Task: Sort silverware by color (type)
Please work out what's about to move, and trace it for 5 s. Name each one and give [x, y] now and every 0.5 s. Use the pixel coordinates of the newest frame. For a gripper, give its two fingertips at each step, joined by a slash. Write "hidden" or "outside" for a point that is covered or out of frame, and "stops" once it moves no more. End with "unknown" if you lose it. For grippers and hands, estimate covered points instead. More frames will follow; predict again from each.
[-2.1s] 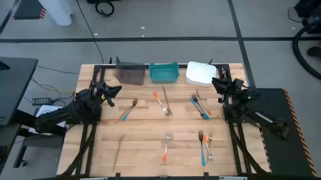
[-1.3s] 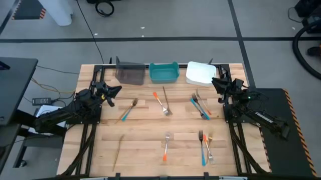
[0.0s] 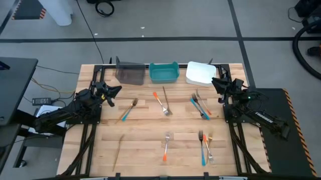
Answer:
orange-handled silver fork: [203, 102] [203, 102] [203, 102] [203, 102] [203, 102] [203, 102] [203, 102] [203, 102] [203, 102] [203, 102] [203, 95]
robot's right gripper: [212, 80]/[213, 78] [212, 80]/[213, 77] [216, 76]/[216, 74] [219, 72]/[219, 71] [221, 69]/[222, 67] [215, 70]/[216, 69] [209, 90]/[210, 90] [206, 94]/[208, 94] [202, 99]/[204, 98] [201, 101]/[203, 100] [200, 101]/[200, 101]

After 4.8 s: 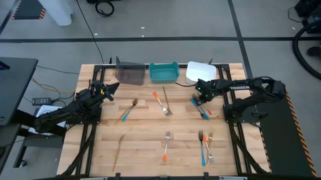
orange-handled silver fork: [203, 102] [202, 84] [203, 74] [199, 75] stops
blue-handled black fork: [130, 109] [130, 109] [130, 109] [130, 109] [130, 109] [130, 109] [130, 109] [130, 109] [130, 109] [130, 109] [136, 98]
robot's left gripper: [120, 83]/[120, 83] [120, 83]/[120, 83] [128, 86]/[128, 87] [132, 91]/[132, 91] [130, 107]/[130, 107] [131, 111]/[132, 111] [134, 109]/[134, 109] [131, 109]/[132, 110] [130, 108]/[131, 109] [130, 109]/[131, 109] [141, 100]/[141, 100]
robot's right gripper: [201, 101]/[202, 101] [196, 82]/[196, 82] [200, 68]/[200, 68] [200, 72]/[202, 70] [201, 67]/[203, 65] stops

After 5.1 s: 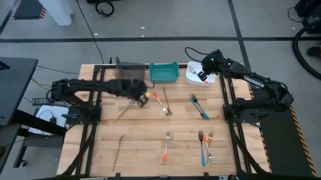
blue-handled black fork: [137, 96] [127, 69] [130, 71] [132, 75] hidden [132, 75] stops
robot's left gripper: [139, 91]/[139, 91] [128, 67]/[129, 67] [132, 71]/[132, 71] [131, 73]/[131, 75] [132, 86]/[133, 88] [130, 87]/[131, 89] [129, 85]/[130, 87] [129, 85]/[130, 87] [129, 85]/[130, 87] stops
robot's right gripper: [202, 68]/[204, 66] [201, 69]/[203, 68] [197, 74]/[199, 73] [192, 81]/[194, 80] [179, 90]/[180, 89] [169, 96]/[171, 95] [165, 99]/[167, 98] [166, 101]/[169, 99] [169, 101]/[171, 100] stops

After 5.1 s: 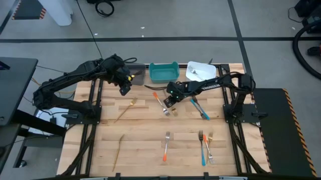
gold fork: [170, 103] [170, 103] [171, 102] [171, 93] [169, 82] [168, 71] stops
robot's left gripper: [130, 83]/[131, 85] [130, 83]/[131, 85] [130, 83]/[131, 85] [130, 83]/[131, 85] [131, 84]/[132, 86] [132, 83]/[133, 85] [129, 85]/[131, 87] [127, 96]/[129, 97] [126, 105]/[128, 106] [125, 105]/[127, 107] [143, 99]/[144, 101]
robot's right gripper: [169, 101]/[171, 99] [168, 103]/[171, 101] [172, 102]/[172, 101] [171, 101]/[172, 101] [165, 68]/[165, 68] [167, 70]/[168, 69] [167, 70]/[169, 67] [177, 65]/[179, 62] [190, 72]/[193, 70] [191, 73]/[193, 71] [189, 78]/[192, 76]

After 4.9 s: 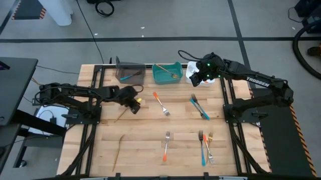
orange-handled silver fork: [161, 104] [161, 104] [161, 104] [162, 104] [162, 103] [162, 103] [166, 96] [172, 86] [177, 77] [179, 73] [178, 74]
robot's left gripper: [139, 103]/[141, 104] [153, 87]/[153, 90] [164, 92]/[163, 95] [164, 99]/[163, 101] [164, 103]/[162, 105] [161, 105]/[160, 107] [160, 102]/[160, 103] [164, 86]/[164, 86] [177, 76]/[177, 76] [180, 74]/[180, 74] [178, 74]/[178, 74]
robot's right gripper: [190, 78]/[192, 76] [189, 78]/[192, 77] [189, 78]/[192, 77] [189, 79]/[192, 77] [190, 79]/[192, 77] [190, 79]/[193, 78] [190, 79]/[192, 77] [189, 81]/[191, 80] [182, 78]/[184, 76] [180, 74]/[182, 72] [178, 71]/[180, 68]

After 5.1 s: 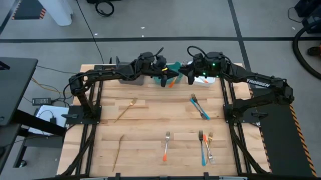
orange-handled silver fork: [178, 74] [179, 73] [189, 70] [198, 69] [200, 70] [201, 73] stops
robot's left gripper: [178, 74]/[178, 74] [178, 74]/[178, 74] [175, 68]/[176, 69] [171, 73]/[172, 74] [171, 73]/[172, 74] [171, 74]/[171, 75] [166, 76]/[167, 77] stops
robot's right gripper: [179, 69]/[181, 67] [180, 68]/[180, 68] [187, 65]/[187, 65] [194, 69]/[195, 69] [199, 63]/[199, 63] [204, 69]/[206, 67] [203, 81]/[205, 80] [199, 100]/[201, 98] [199, 104]/[201, 102] [198, 105]/[201, 103] [201, 105]/[202, 104]

